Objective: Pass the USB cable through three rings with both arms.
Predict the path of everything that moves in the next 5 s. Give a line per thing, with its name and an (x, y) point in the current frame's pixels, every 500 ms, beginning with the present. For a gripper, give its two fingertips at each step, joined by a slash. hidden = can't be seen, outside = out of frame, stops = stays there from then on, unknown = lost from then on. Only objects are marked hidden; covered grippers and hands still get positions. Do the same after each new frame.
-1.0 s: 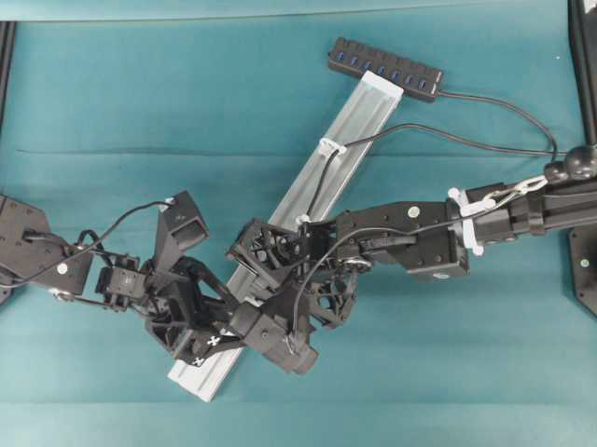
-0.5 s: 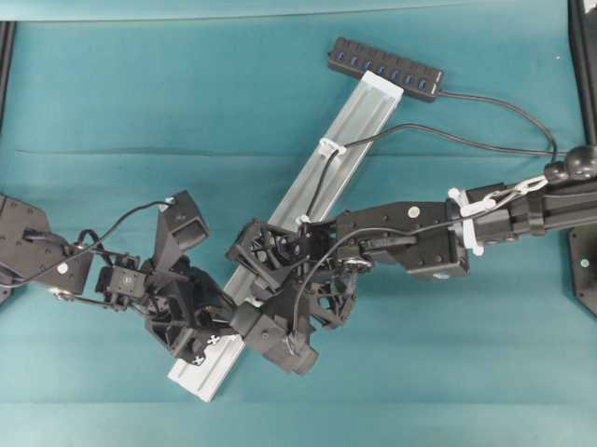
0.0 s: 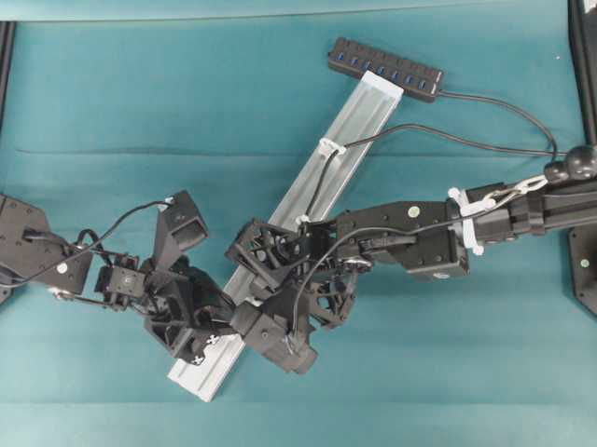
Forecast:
black USB cable: (424, 170) (421, 174) (417, 179) (411, 188) (407, 193) (404, 196) (402, 197) stops
robot's left gripper: (249, 316)/(251, 323) (245, 316)/(247, 322) (226, 328)/(228, 333) (211, 342)/(213, 346) (201, 345)/(202, 350) (190, 345)/(191, 350) (188, 345)/(190, 349) (188, 346)/(190, 351) (186, 335)/(195, 363) (180, 329)/(196, 369) (199, 307)/(207, 353)
robot's right gripper: (258, 298)/(251, 292) (280, 309)/(240, 276) (273, 284)/(236, 237) (285, 269)/(258, 215) (277, 249)/(256, 192) (277, 248)/(257, 191) (276, 248)/(255, 191) (270, 247)/(250, 189) (266, 248)/(250, 189) (264, 257)/(253, 197) (270, 234)/(267, 169)

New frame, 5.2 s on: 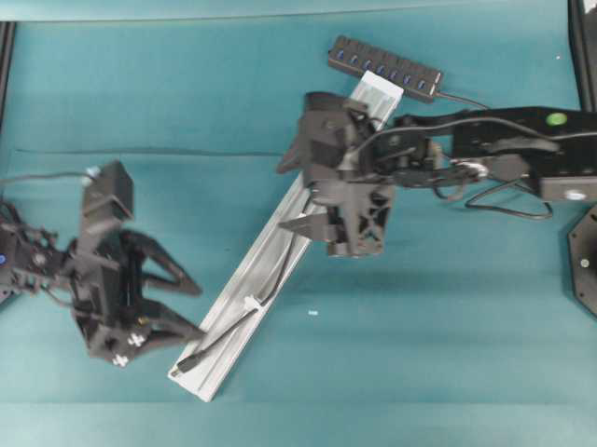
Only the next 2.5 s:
robot's left gripper: (203, 283)/(206, 335) (192, 226)/(186, 289) (149, 191)/(135, 258) (98, 171)/(81, 246) (68, 159)/(51, 238) (59, 156)/(42, 236)
robot's right gripper: (286, 227)/(282, 161) (326, 212)/(323, 141) (392, 190)/(393, 113) (491, 193)/(493, 114) (554, 206)/(551, 134) (557, 182)/(554, 105)

